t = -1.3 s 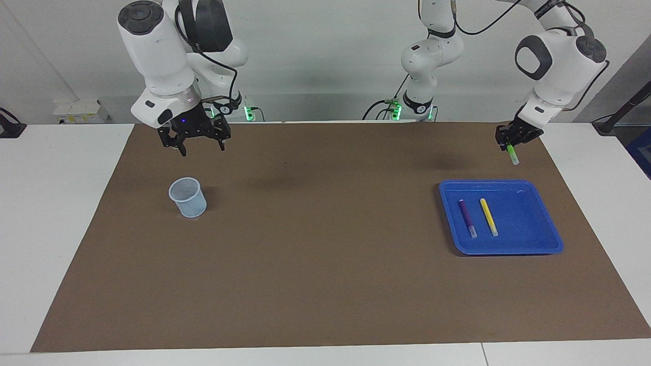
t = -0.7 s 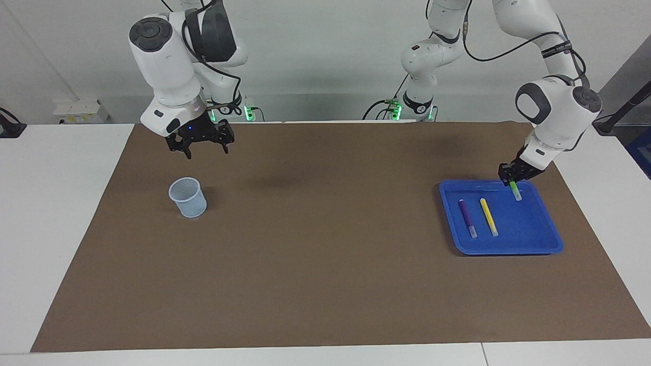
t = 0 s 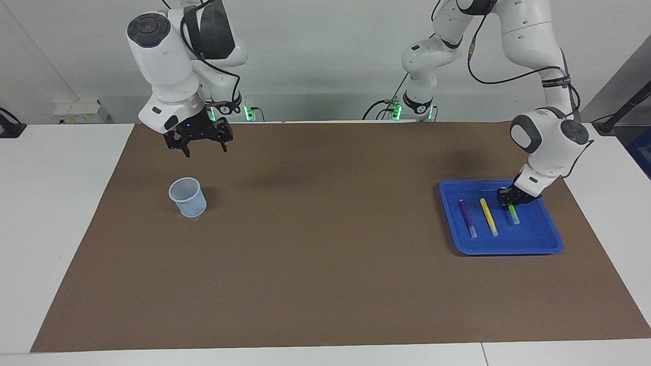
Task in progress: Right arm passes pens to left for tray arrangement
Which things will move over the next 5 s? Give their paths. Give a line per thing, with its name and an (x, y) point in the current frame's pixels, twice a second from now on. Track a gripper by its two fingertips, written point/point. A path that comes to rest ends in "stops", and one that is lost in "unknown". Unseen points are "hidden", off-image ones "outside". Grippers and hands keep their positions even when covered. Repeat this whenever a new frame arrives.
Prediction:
robot's left gripper: (505, 208)/(510, 208) (504, 210)/(513, 210) (497, 210)/(518, 209) (504, 203)/(531, 203) (507, 192)/(536, 191) (503, 179)/(535, 175) (503, 156)/(536, 152) (507, 143)/(540, 139) (503, 146)/(537, 142) stops
robot's right gripper: (191, 155)/(225, 150) (188, 161)/(222, 157) (175, 164)/(209, 161) (168, 151)/(204, 148) (162, 149)/(198, 146) (158, 149)/(194, 147) (157, 150)/(194, 148) (159, 155)/(195, 153) (157, 163)/(193, 161) stops

